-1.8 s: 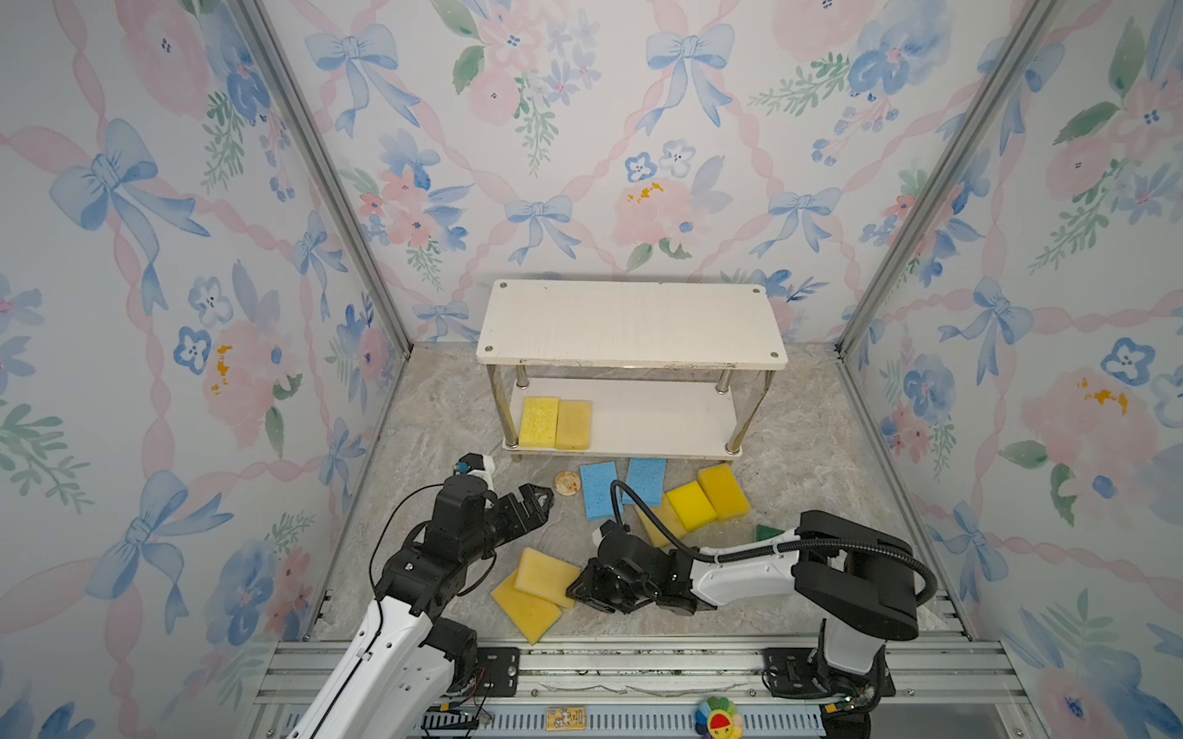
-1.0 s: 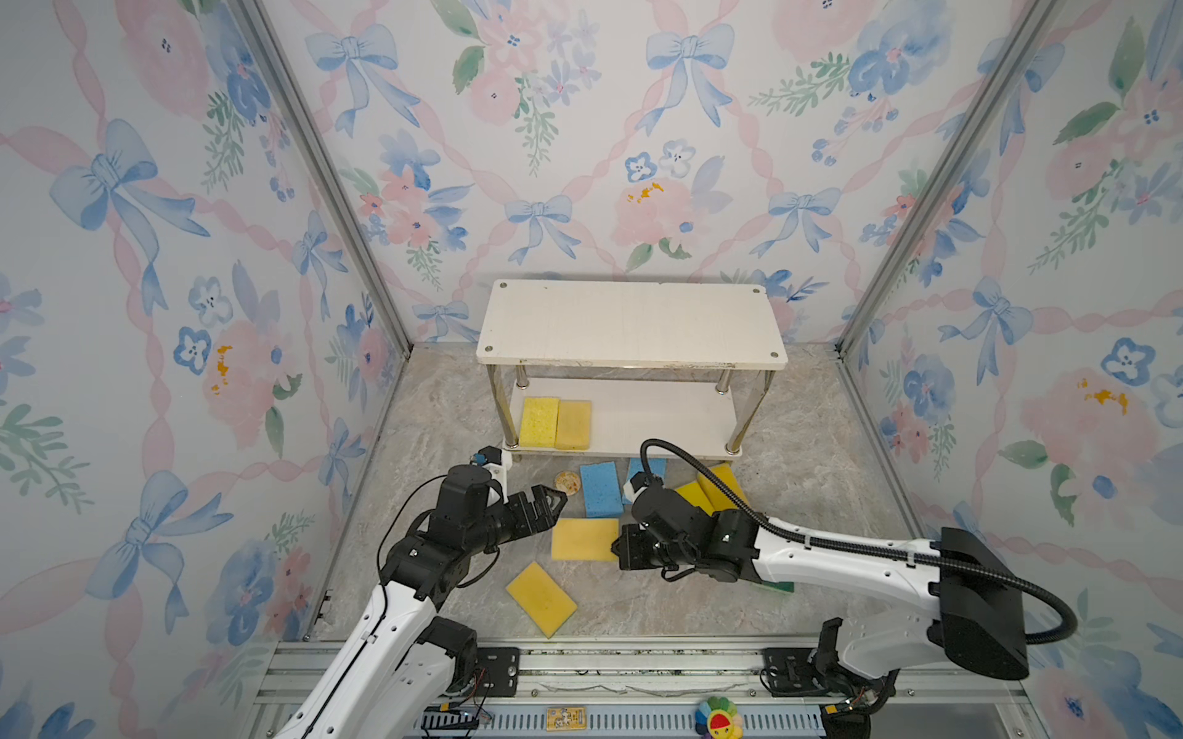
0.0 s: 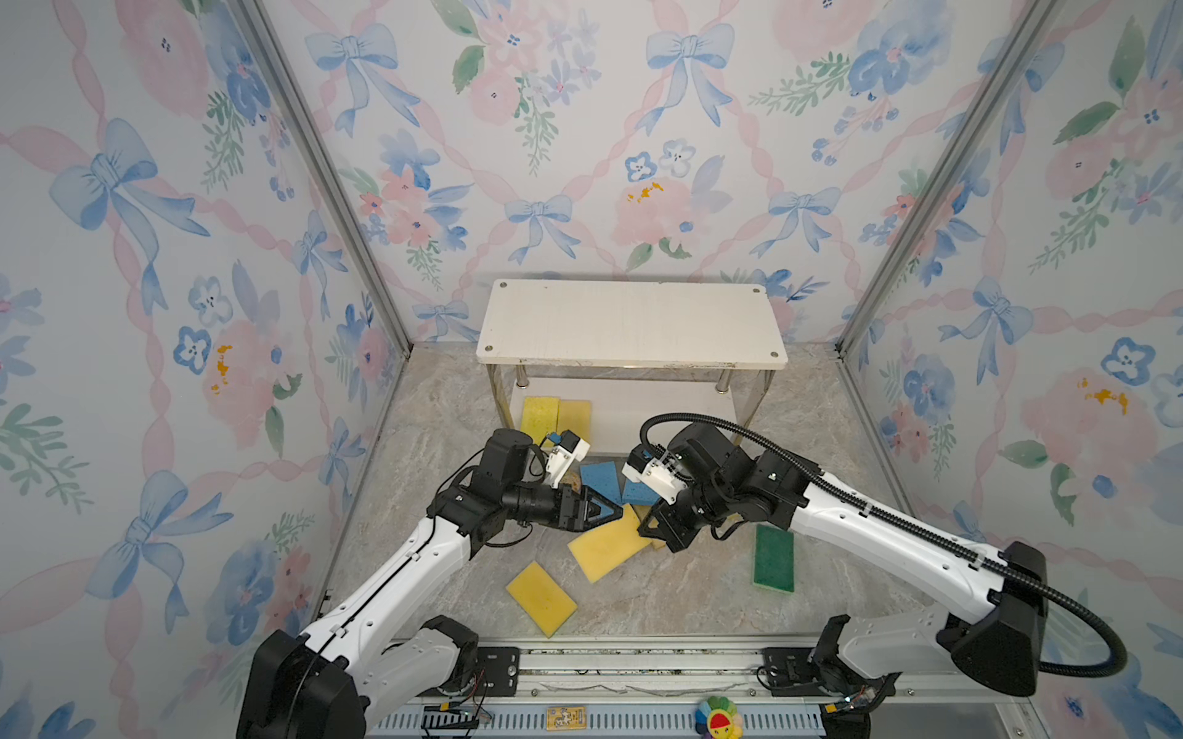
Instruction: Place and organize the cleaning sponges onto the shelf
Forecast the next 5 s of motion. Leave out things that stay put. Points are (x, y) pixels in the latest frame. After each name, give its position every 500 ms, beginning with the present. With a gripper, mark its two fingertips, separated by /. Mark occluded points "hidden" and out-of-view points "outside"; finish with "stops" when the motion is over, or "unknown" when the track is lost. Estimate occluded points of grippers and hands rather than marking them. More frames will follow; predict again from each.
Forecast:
pale yellow sponge: (608, 543) (614, 545) (614, 537) (603, 506) (605, 491) (607, 489) (610, 488) (613, 488) (621, 474) (629, 450) (624, 434)
robot's left gripper: (599, 510)/(620, 513) (615, 518)/(622, 519) (616, 511)/(618, 511) (585, 496)/(586, 494) (588, 480)/(588, 479) (593, 478)/(593, 477) (595, 477)/(596, 475) (598, 476)/(598, 475) (577, 480)/(593, 457) (532, 498)/(562, 479) (527, 505)/(560, 486)
robot's right gripper: (641, 532)/(642, 531) (644, 529)/(644, 528) (652, 509)/(674, 496) (643, 527)/(674, 524) (623, 519)/(647, 519) (623, 515)/(638, 515) (623, 510)/(641, 511) (631, 507)/(636, 508) (652, 494)/(653, 494) (661, 466)/(662, 466) (630, 446)/(631, 447)

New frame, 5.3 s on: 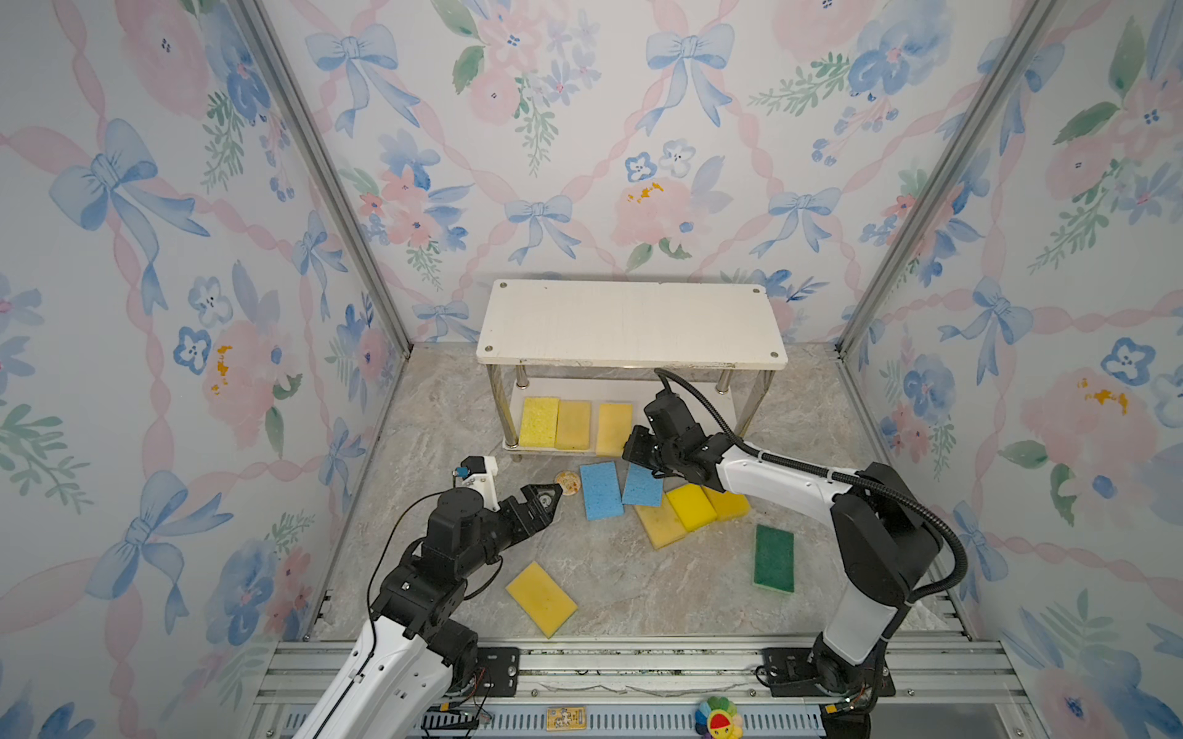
yellow sponge with green backing: (542, 599) (542, 599) (542, 599) (542, 599) (542, 599) (542, 599) (542, 599) (542, 598) (549, 587) (564, 567) (648, 510)
robot's left gripper: (527, 506)/(560, 488) (525, 508)/(558, 489) (524, 507)/(556, 488) (523, 507)/(555, 488) (527, 511)/(558, 492) (528, 536)/(556, 514) (511, 544)/(541, 517) (510, 545)/(540, 518) (510, 546)/(540, 519) (511, 543)/(542, 516) (578, 525)/(599, 508)
robot's right gripper: (626, 445)/(627, 445) (620, 439)/(621, 439) (620, 438)/(620, 438) (612, 435)/(628, 441) (617, 437)/(638, 443) (581, 579)/(606, 554) (564, 628)/(588, 597) (552, 611)/(573, 589) (558, 601)/(565, 595) (585, 573)/(586, 573) (675, 511)/(676, 511)

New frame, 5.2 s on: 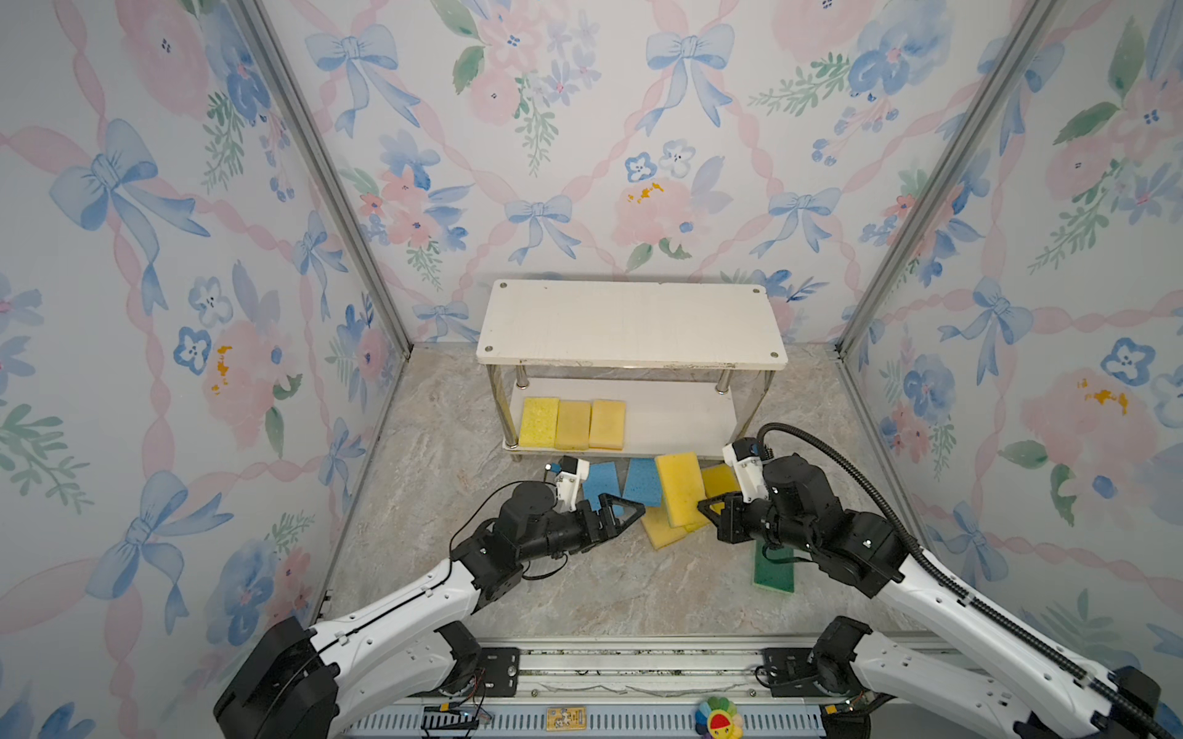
yellow sponge with green backing: (682, 488) (676, 503) (664, 508) (657, 503) (652, 499) (651, 499) (653, 498) (655, 479) (653, 435) (651, 419) (647, 421)
robot's left gripper: (618, 522)/(642, 509) (654, 485)/(668, 479) (657, 479)/(659, 478) (647, 473)/(648, 473) (642, 470)/(643, 470) (641, 470)/(642, 469) (638, 475)/(646, 468) (592, 473)/(617, 461) (514, 470)/(558, 461) stops
robot's right gripper: (699, 507)/(700, 506) (687, 526)/(688, 525) (679, 526)/(701, 520) (675, 523)/(695, 528) (667, 525)/(676, 527) (673, 524)/(675, 525) (673, 525)/(674, 525) (682, 510)/(683, 510) (669, 464)/(670, 465) (660, 440)/(661, 441) (652, 449)/(653, 449)

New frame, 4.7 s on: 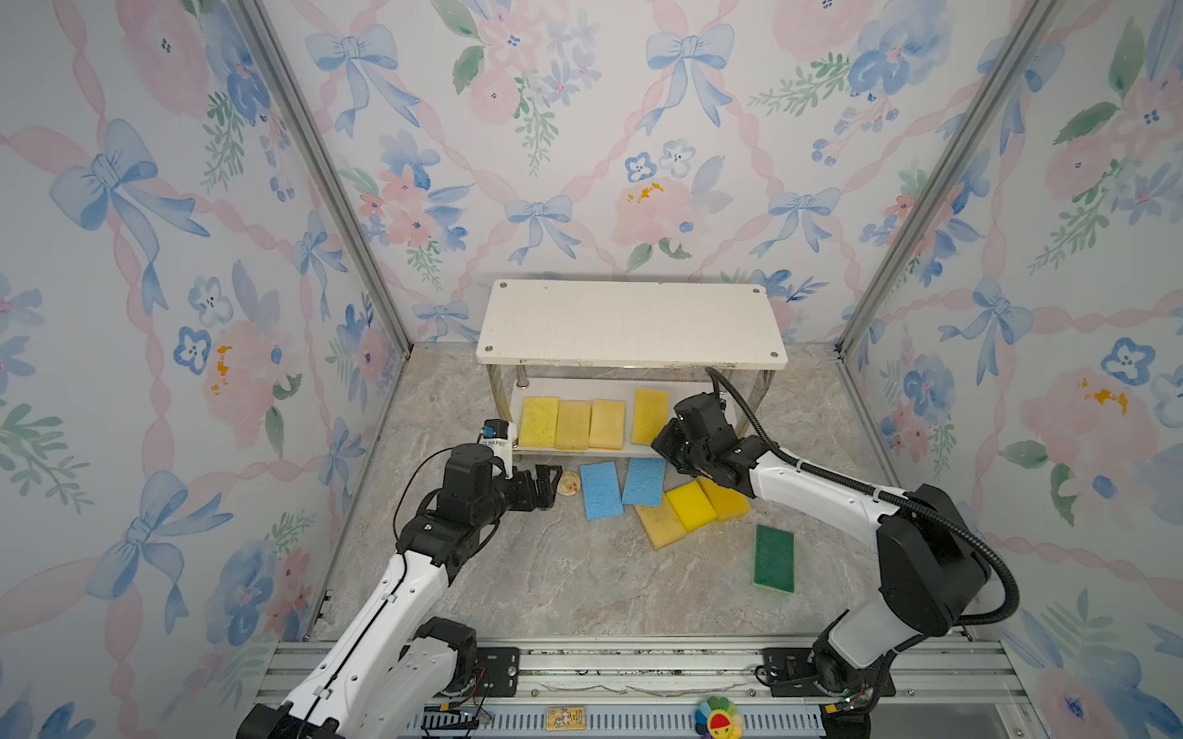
robot's left gripper: (517, 470)/(560, 470) (518, 470)/(561, 470) (519, 470)/(562, 470) (519, 471)/(562, 471) (524, 475)/(565, 475) (562, 494)/(594, 491) (588, 512)/(615, 507) (589, 513)/(615, 507) (588, 514)/(615, 508) (590, 512)/(615, 506) (613, 509)/(635, 504)
robot's right gripper: (659, 440)/(660, 440) (649, 446)/(651, 447) (639, 439)/(658, 453) (641, 433)/(664, 452) (647, 451)/(678, 467) (747, 488)/(787, 511) (736, 492)/(764, 509) (728, 491)/(751, 505) (733, 493)/(743, 499) (750, 506)/(753, 508) (758, 502)/(760, 504)

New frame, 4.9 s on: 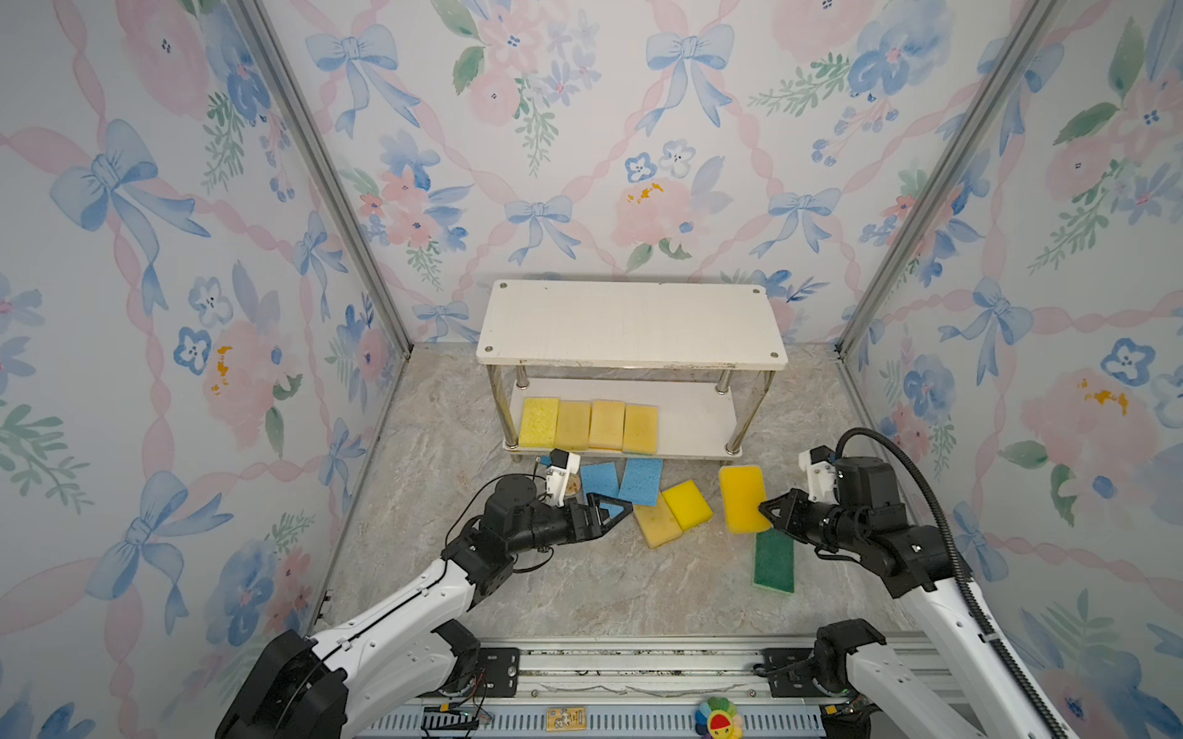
golden yellow sponge: (745, 499) (725, 468) (700, 469) (681, 477) (675, 482) (660, 481) (652, 482) (651, 484) (651, 483) (656, 474) (667, 453)
robot's left gripper: (608, 513)/(631, 507) (621, 494)/(640, 489) (651, 482)/(673, 478) (666, 470)/(682, 468) (671, 468)/(674, 468) (656, 472)/(658, 471) (648, 469)/(649, 469) (649, 470)/(650, 470) (649, 471)/(650, 471) (632, 471)/(643, 465) (557, 457)/(576, 449)
robot's right gripper: (760, 507)/(762, 509) (745, 476)/(748, 477) (716, 469)/(718, 470) (698, 486)/(700, 487) (692, 490)/(695, 491) (683, 486)/(713, 493) (668, 512)/(689, 517) (668, 510)/(680, 513) (669, 511)/(674, 512) (677, 504)/(680, 505) (689, 490)/(694, 493)

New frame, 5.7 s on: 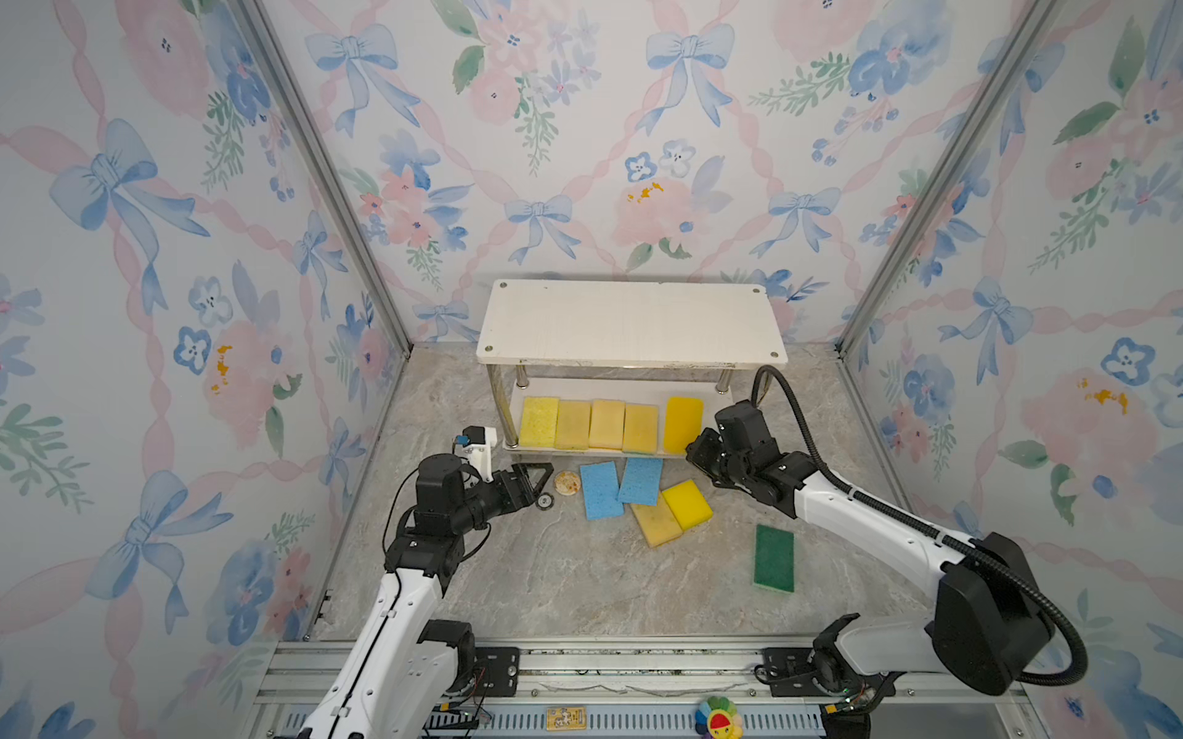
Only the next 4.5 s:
robot's right gripper: (688, 447)/(692, 450) (679, 447)/(682, 450) (670, 441)/(687, 454) (671, 438)/(696, 458) (670, 428)/(704, 451) (665, 419)/(699, 439) (659, 402)/(690, 420) (655, 400)/(685, 419) (665, 404)/(696, 426) (661, 418)/(699, 435)

